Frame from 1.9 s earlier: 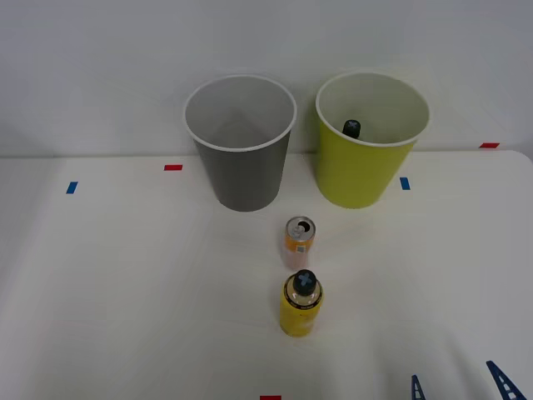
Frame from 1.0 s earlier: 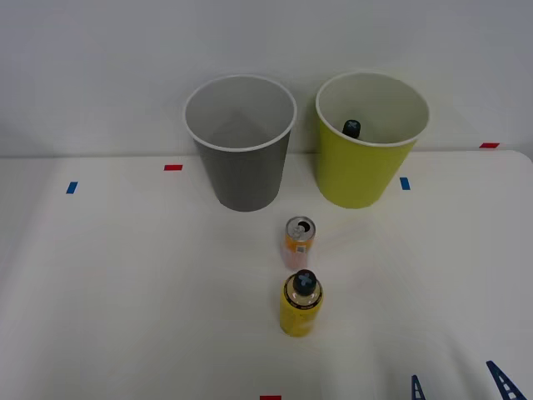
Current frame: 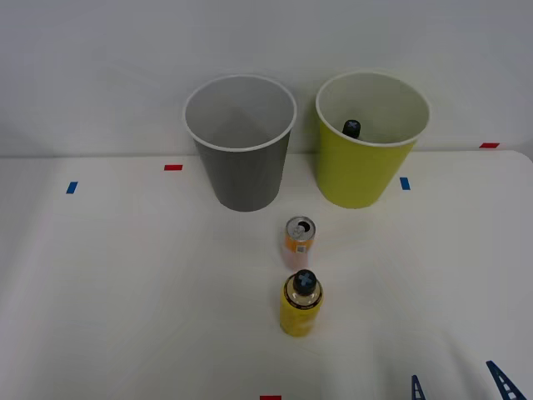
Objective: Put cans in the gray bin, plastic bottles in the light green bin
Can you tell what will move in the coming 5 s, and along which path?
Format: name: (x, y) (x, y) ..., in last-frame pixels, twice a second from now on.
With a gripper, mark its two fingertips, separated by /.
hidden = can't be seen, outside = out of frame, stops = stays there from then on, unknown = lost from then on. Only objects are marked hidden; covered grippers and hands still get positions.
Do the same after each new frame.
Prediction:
robot's right gripper: (418, 380)/(487, 367) (418, 380)/(487, 367) (416, 391)/(482, 379) (394, 392)/(459, 368) (363, 385)/(421, 352) (321, 355)/(372, 314) (294, 328)/(342, 287) (277, 310)/(324, 271) (270, 309)/(317, 268) (268, 305)/(314, 265) (275, 295)/(299, 273)

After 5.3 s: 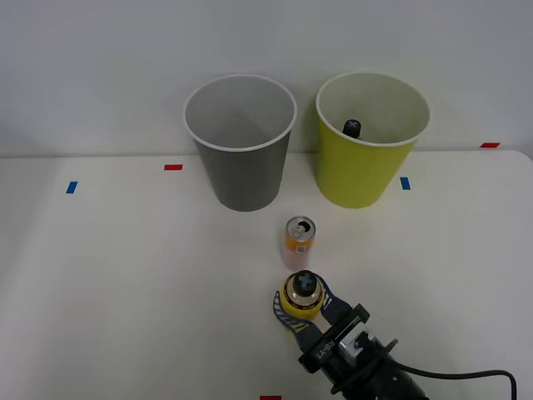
yellow plastic bottle with black cap: (301, 304) (310, 304) (351, 306) (432, 287) (447, 208) (461, 130) (466, 70) (444, 60) (422, 51) (400, 61) (376, 113)
robot's right gripper: (281, 286)/(291, 278) (290, 286)/(300, 278) (336, 290)/(347, 283) (427, 263)/(439, 259) (492, 192)/(502, 193) (492, 90)/(500, 93) (476, 21)/(484, 26) (439, 8)/(447, 13) (412, 16)/(422, 19) (408, 17)/(419, 19) (394, 15)/(428, 23)

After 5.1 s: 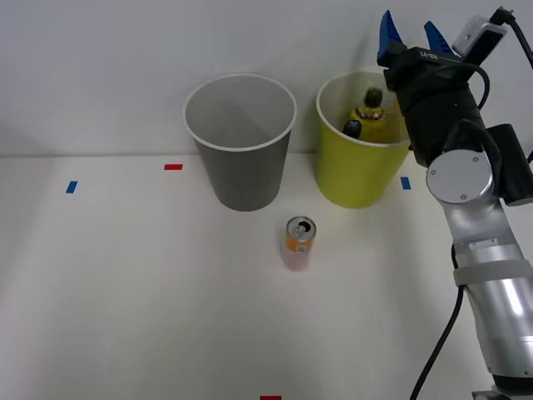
yellow plastic bottle with black cap: (370, 127) (359, 128) (357, 129) (357, 134) stops
robot's right gripper: (391, 14)/(427, 24) (389, 10)/(425, 19) (399, 30)/(439, 37) (422, 111)/(472, 115) (436, 198)/(492, 200) (438, 242)/(497, 241) (441, 274)/(504, 267) (439, 308)/(500, 301) (440, 348)/(499, 342) (426, 381)/(484, 373) outside/(478, 395)

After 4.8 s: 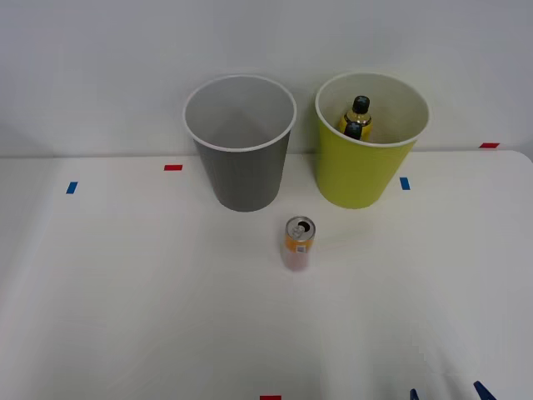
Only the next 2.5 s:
robot's right gripper: (417, 394)/(475, 387) outside stops

